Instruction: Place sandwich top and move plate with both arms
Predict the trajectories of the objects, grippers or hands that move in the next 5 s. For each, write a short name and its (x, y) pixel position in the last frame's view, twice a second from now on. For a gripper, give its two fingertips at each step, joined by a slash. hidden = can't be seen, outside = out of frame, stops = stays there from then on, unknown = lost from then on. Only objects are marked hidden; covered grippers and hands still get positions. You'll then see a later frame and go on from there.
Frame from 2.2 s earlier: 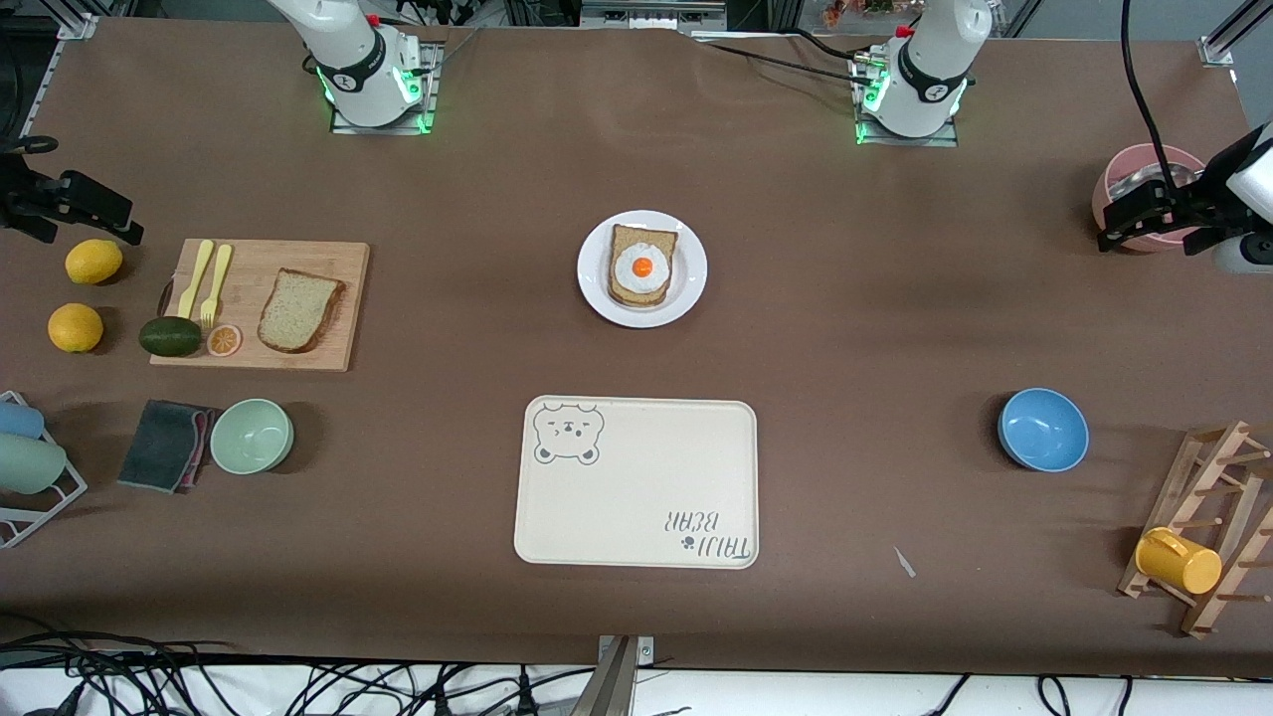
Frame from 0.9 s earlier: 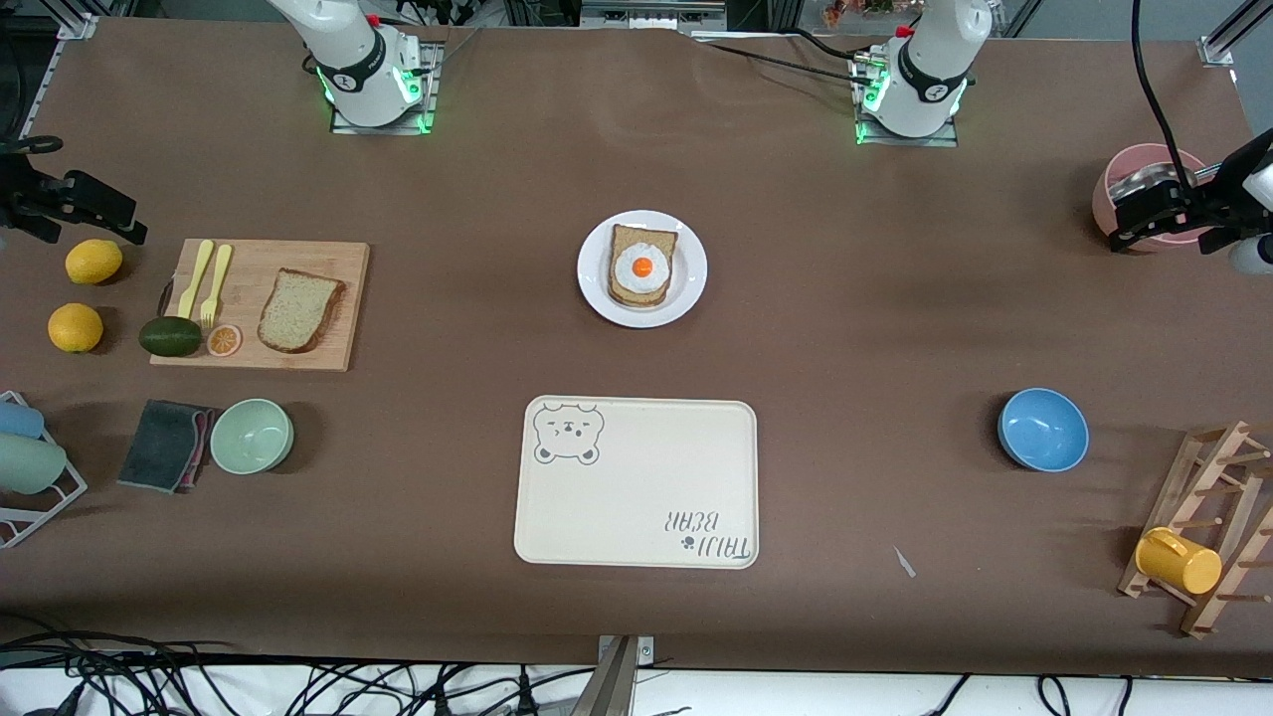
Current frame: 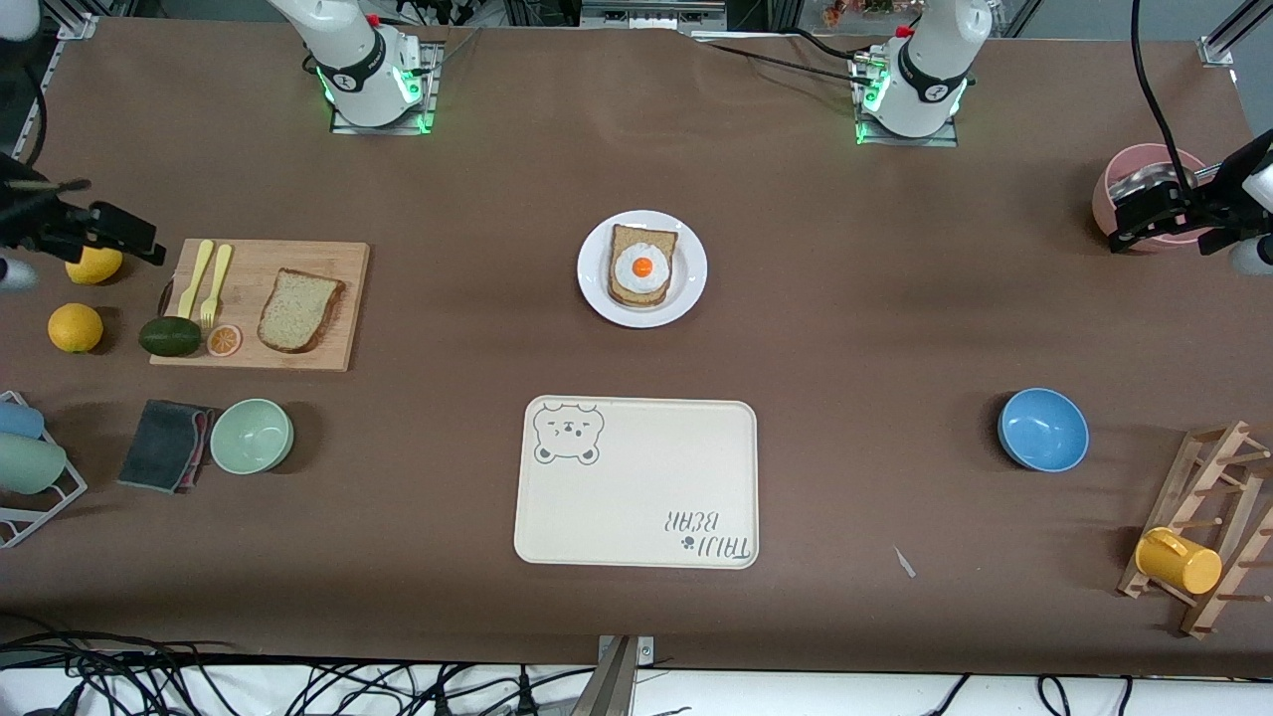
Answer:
plain bread slice: (300, 310) (300, 310) (300, 310) (300, 310) (300, 310) (300, 310) (300, 310) hidden hidden (455, 266) hidden
robot's left gripper: (1114, 243)/(1197, 246) (1113, 242)/(1195, 244) (1115, 237)/(1198, 238) (1104, 238)/(1186, 241) (1095, 246)/(1174, 248) (1093, 255)/(1166, 256) (1091, 253)/(1164, 255) (1094, 241)/(1174, 244) (1114, 232)/(1199, 233) (1095, 233)/(1177, 236) (1091, 221)/(1175, 225)
robot's right gripper: (81, 254)/(157, 255) (148, 337)/(215, 347) (255, 347)/(311, 369) (269, 336)/(318, 363) (288, 335)/(322, 355) (292, 337)/(316, 350) (300, 342)/(308, 347) (322, 345)/(324, 346) (362, 341)/(364, 342) (465, 302)/(466, 303) (582, 267)/(584, 268)

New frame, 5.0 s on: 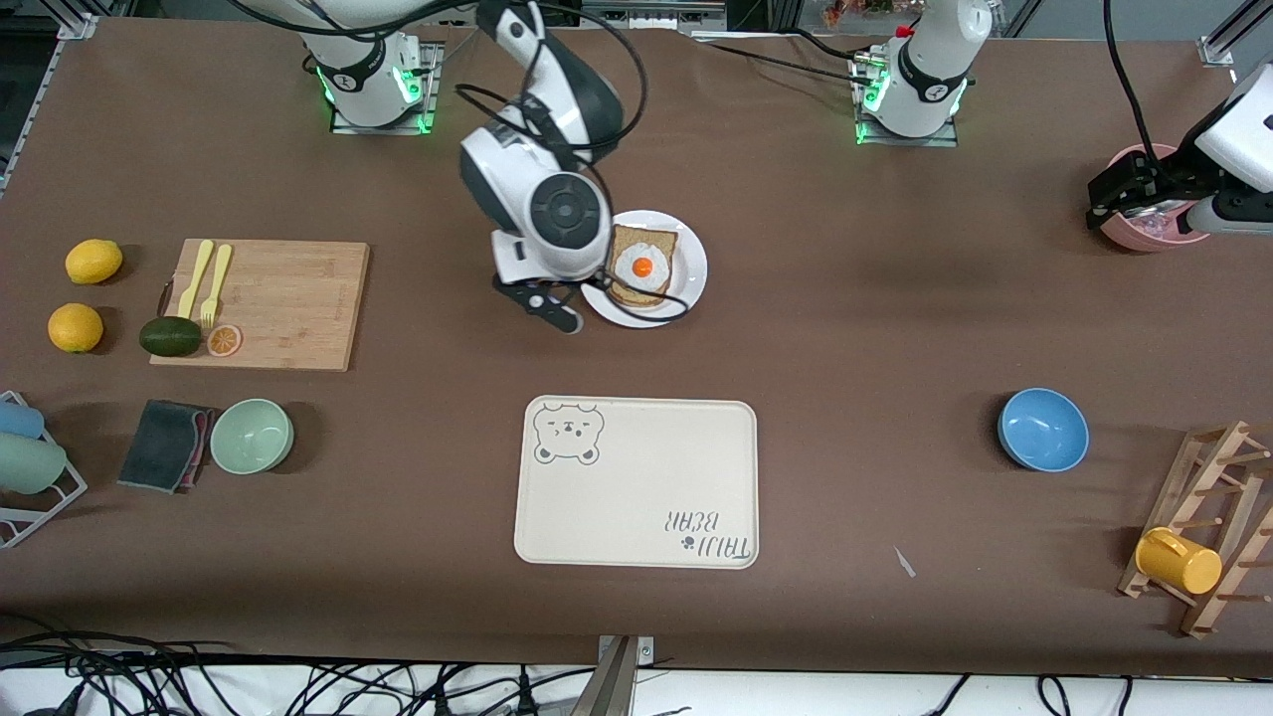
robot's left gripper: (1091, 221)/(1175, 225) (1089, 218)/(1172, 222) (1079, 212)/(1155, 217) (1074, 212)/(1152, 218) (1073, 212)/(1151, 218) (1075, 213)/(1152, 219) (1075, 214)/(1152, 220) (1074, 215)/(1152, 221) (1080, 219)/(1159, 223) (1073, 222)/(1152, 227) (1073, 226)/(1150, 231)
robot's right gripper: (573, 268)/(575, 269) (630, 264)/(631, 265) (644, 276)/(646, 277) (633, 275)/(653, 288) (603, 278)/(650, 309) (491, 319)/(548, 348) (330, 339)/(398, 356) (161, 335)/(235, 339) (75, 301)/(156, 300) (77, 278)/(152, 276) (56, 246)/(139, 245)

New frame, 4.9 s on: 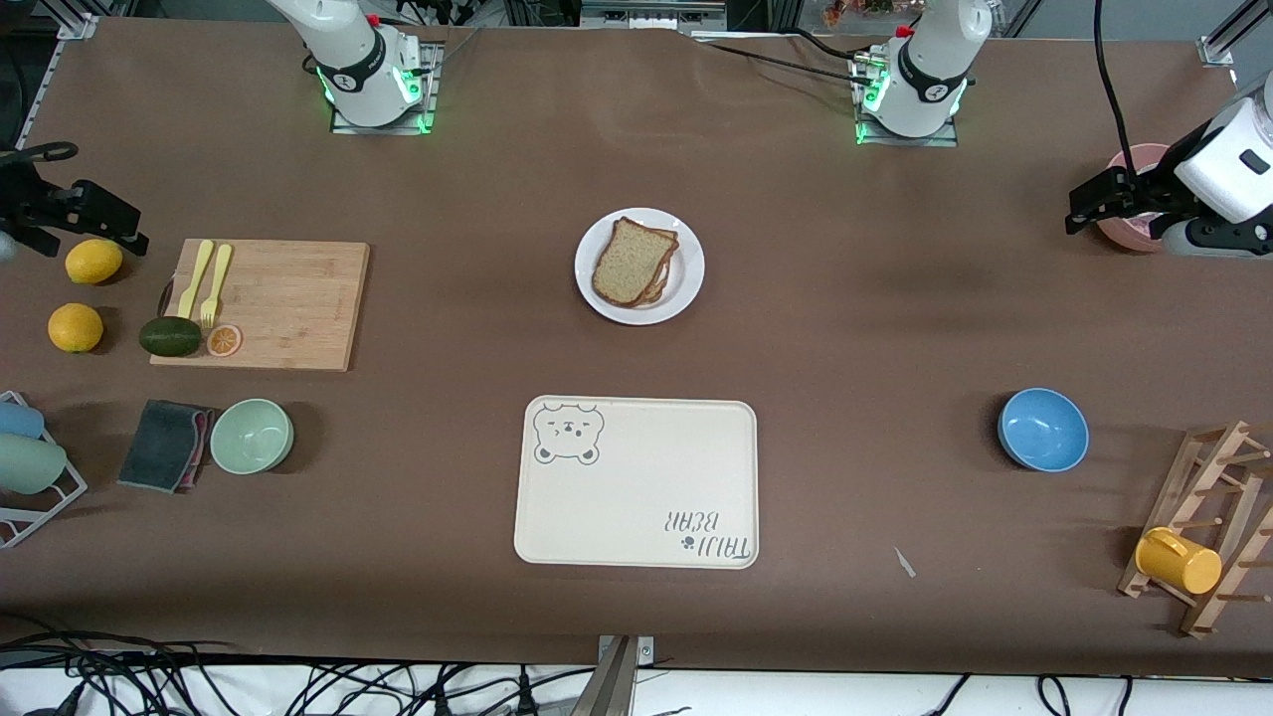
robot's left gripper: (1070, 225)/(1148, 230) (1070, 232)/(1146, 234) (1024, 253)/(1088, 257) (969, 281)/(1021, 283) (924, 295)/(964, 298) (892, 285)/(921, 295) (855, 276)/(870, 290) (810, 275)/(822, 289) (774, 269)/(787, 282) (746, 270)/(757, 283) (718, 267)/(732, 286)

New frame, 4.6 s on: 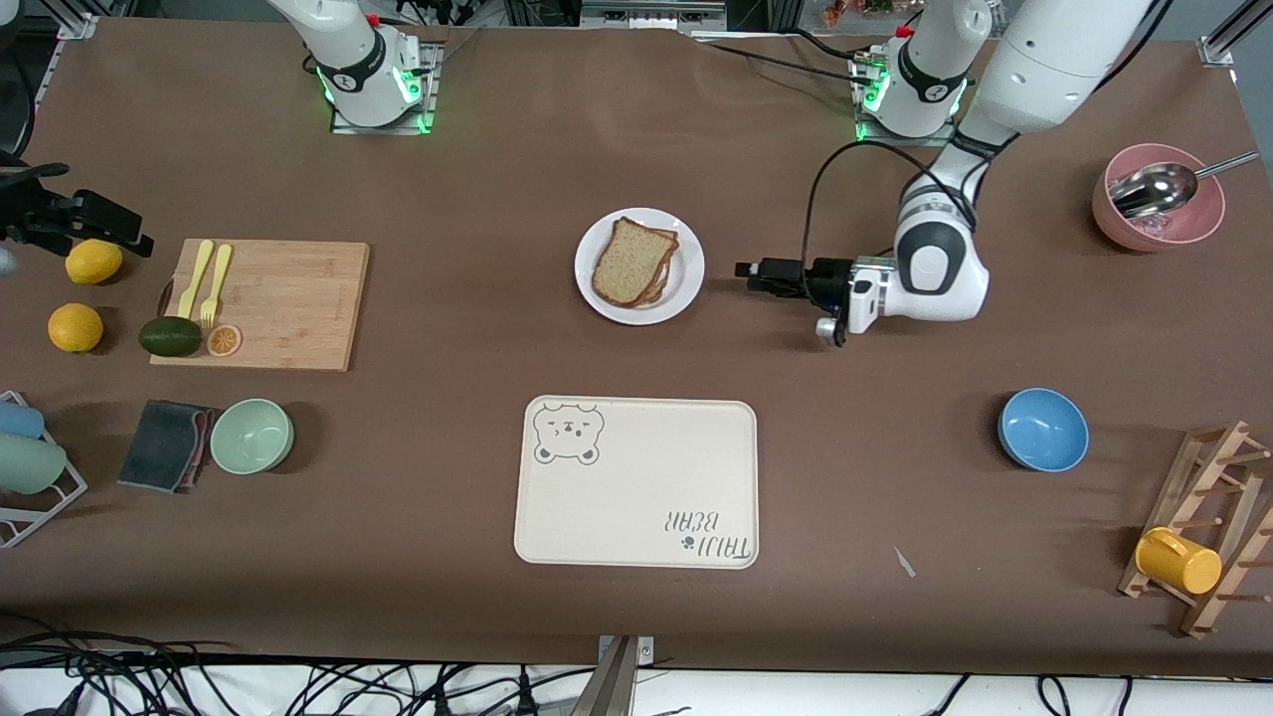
plain bread slice: (634, 263) (634, 263) (634, 263) (634, 263) (634, 263) (634, 263) (634, 263) (631, 263) (631, 272) (641, 296) (647, 336)
white round plate: (640, 266) (640, 266) (640, 266) (640, 266) (640, 266) (640, 266) (640, 266) (637, 266) (638, 268) (645, 292) (651, 330)
bread slice with fried egg: (640, 266) (640, 266) (640, 266) (640, 266) (640, 266) (640, 266) (640, 266) (639, 265) (639, 266) (644, 287) (649, 326)
robot's left gripper: (737, 270)/(748, 283) (717, 267)/(731, 286) (704, 266)/(720, 285) (696, 266)/(710, 281) (688, 264)/(701, 277) (686, 265)/(696, 274) (682, 265)/(692, 274) (682, 266)/(687, 270) (685, 270)/(686, 271) (695, 291)/(696, 292) (700, 323)/(701, 324)

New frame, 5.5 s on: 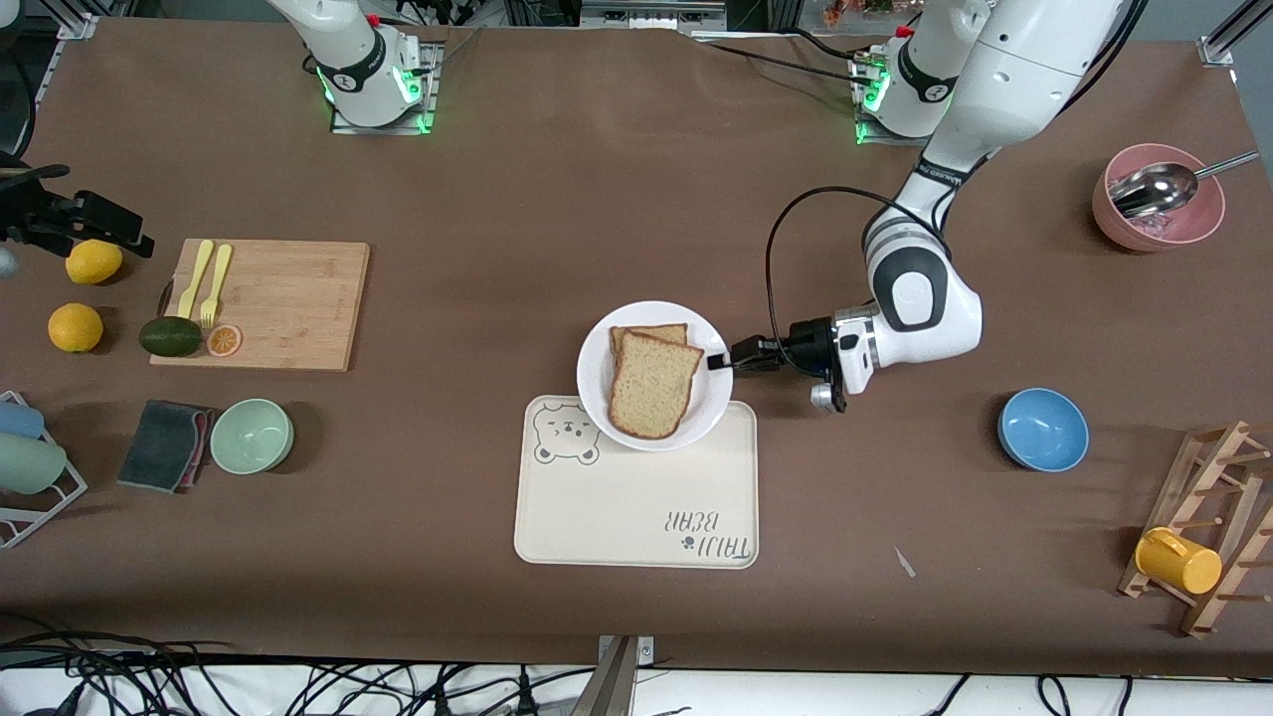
plain bread slice: (654, 386) (649, 432) (645, 472) (635, 493) stops
white round plate: (654, 376) (649, 421) (645, 460) (637, 479) stops
bread slice with fried egg: (650, 370) (645, 416) (641, 454) (633, 473) stops
robot's left gripper: (708, 364)/(708, 364) (703, 409)/(704, 409) (697, 444)/(698, 444) (685, 460)/(686, 460) (678, 460)/(680, 459) (674, 466)/(688, 464) (684, 456)/(708, 456) (731, 433)/(771, 439) (821, 398)/(873, 409) (911, 419)/(977, 424) (986, 376)/(1058, 381)

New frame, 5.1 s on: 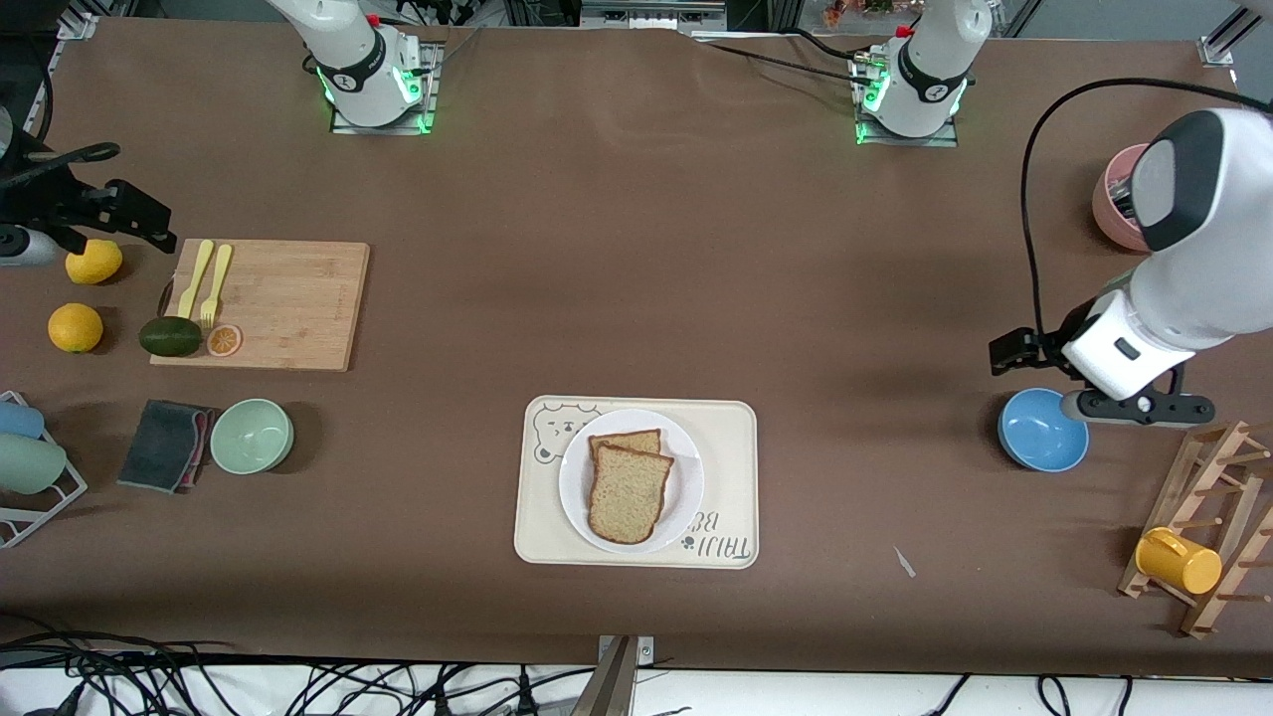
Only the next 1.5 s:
robot's left gripper: (996, 366)/(1068, 370) (1040, 302)/(1116, 309) (1101, 237)/(1183, 241) (1088, 241)/(1170, 247)
robot's right gripper: (86, 246)/(168, 245) (56, 225)/(137, 227) (52, 242)/(134, 243) (55, 242)/(138, 243)

